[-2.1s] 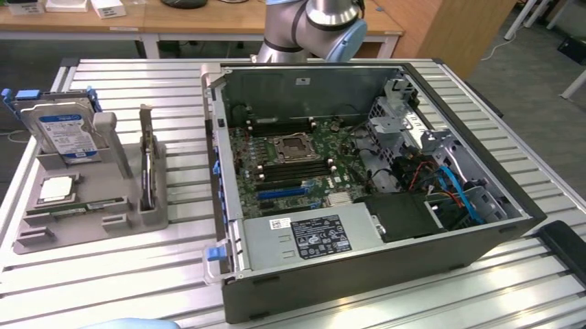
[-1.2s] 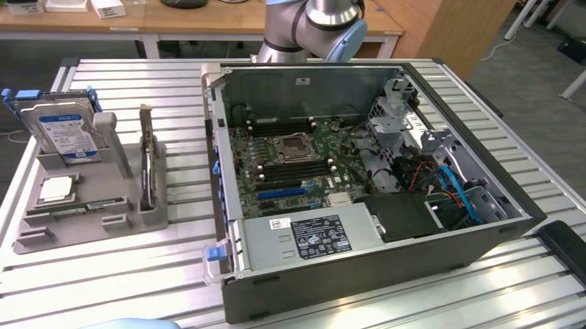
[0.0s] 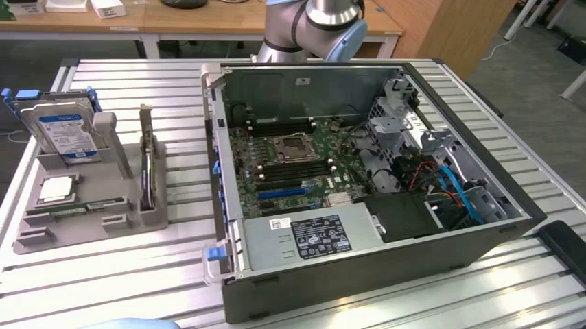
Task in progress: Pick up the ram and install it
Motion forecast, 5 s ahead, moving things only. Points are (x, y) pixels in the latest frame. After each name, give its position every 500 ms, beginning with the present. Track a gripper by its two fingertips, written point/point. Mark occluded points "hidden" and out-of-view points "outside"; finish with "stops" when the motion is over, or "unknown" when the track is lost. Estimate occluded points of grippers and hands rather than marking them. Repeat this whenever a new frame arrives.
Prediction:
green RAM stick: (5, 9) (8, 12) (12, 15) (17, 19) (22, 21) (28, 22) (33, 24) (38, 24) (44, 25) (49, 26) (64, 27)
gripper: outside outside outside outside outside outside outside (4, 29)/(2, 31) (23, 30)/(21, 32) (42, 30)/(40, 32) (64, 31)/(63, 33)

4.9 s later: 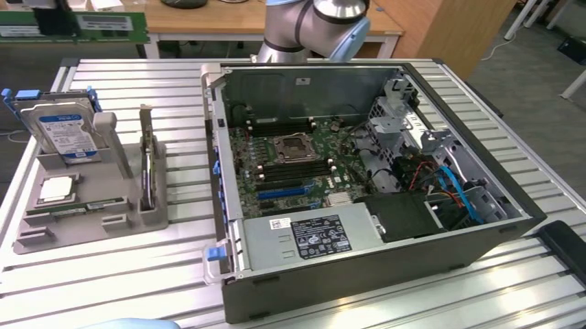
green RAM stick: (60, 27) (79, 28) (97, 29) (114, 29) (131, 30) (147, 30) (161, 31) (175, 31) (189, 31) (204, 31) (220, 32)
gripper: (60, 31)/(59, 33) (80, 32)/(79, 34) (99, 32)/(98, 34) (116, 33)/(116, 34) (134, 33)/(133, 35) (150, 33)/(150, 35) (164, 33)/(164, 35) (176, 34)/(176, 36) (189, 34)/(189, 36) (204, 34)/(204, 36) (219, 34)/(219, 36)

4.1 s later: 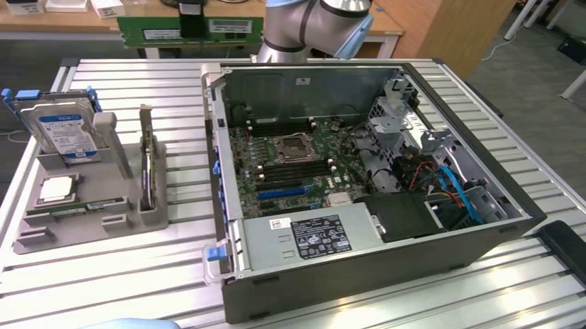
green RAM stick: (191, 31) (207, 32) (223, 32) (239, 32) (255, 33) (271, 33) (286, 34) (297, 35) (302, 35) (303, 36) (305, 40)
gripper: (192, 34)/(192, 36) (207, 34)/(207, 36) (222, 34)/(222, 36) (237, 35)/(237, 36) (253, 35)/(253, 36) (269, 35)/(270, 37) (284, 35)/(284, 37) (297, 36)/(298, 37) (302, 37)/(302, 39) stops

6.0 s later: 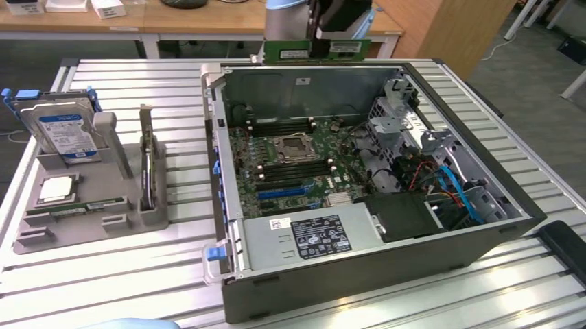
green RAM stick: (317, 51) (320, 57) (324, 63) (326, 68) (326, 71) (325, 73) (323, 74) (321, 75) (320, 76) stops
gripper: (314, 52)/(315, 53) (319, 58)/(320, 59) (323, 63)/(324, 65) (325, 68)/(326, 69) (325, 72)/(326, 73) (324, 74)/(325, 76) (323, 75)/(323, 76) (320, 75)/(321, 76) stops

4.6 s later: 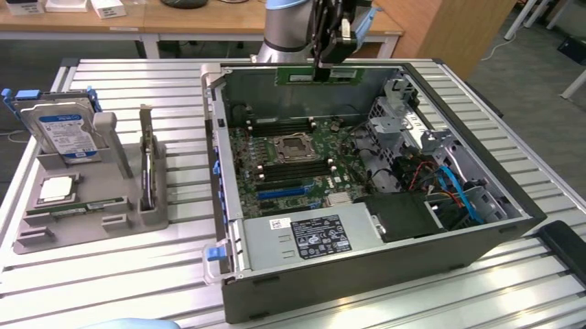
green RAM stick: (320, 77) (318, 79) (317, 82) (315, 84) (314, 85) (315, 87) (315, 89) (316, 90) (315, 94) stops
gripper: (318, 77)/(319, 78) (317, 80)/(318, 81) (315, 83)/(316, 84) (313, 85)/(313, 86) (312, 86)/(313, 87) (313, 87)/(313, 88) (313, 89)/(314, 90) (314, 91)/(314, 92) (313, 94)/(313, 96) stops

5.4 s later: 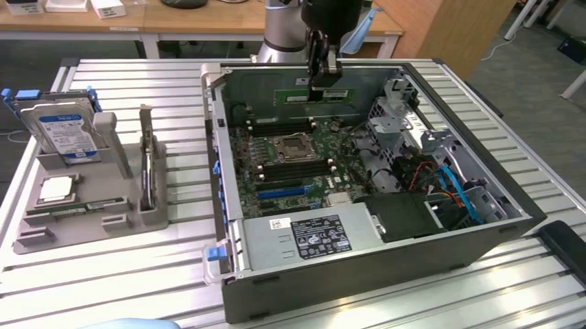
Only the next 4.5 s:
green RAM stick: (314, 96) (313, 99) (312, 103) (312, 107) (311, 110) (310, 114) (309, 118) (308, 121) (308, 125) (307, 128)
gripper: (312, 97)/(313, 99) (312, 97)/(313, 99) (311, 102)/(312, 103) (310, 106)/(311, 107) (309, 110)/(310, 111) (309, 114)/(309, 116) (308, 118)/(308, 120) (307, 122)/(307, 124) (306, 126)/(306, 127) (305, 129)/(306, 131)

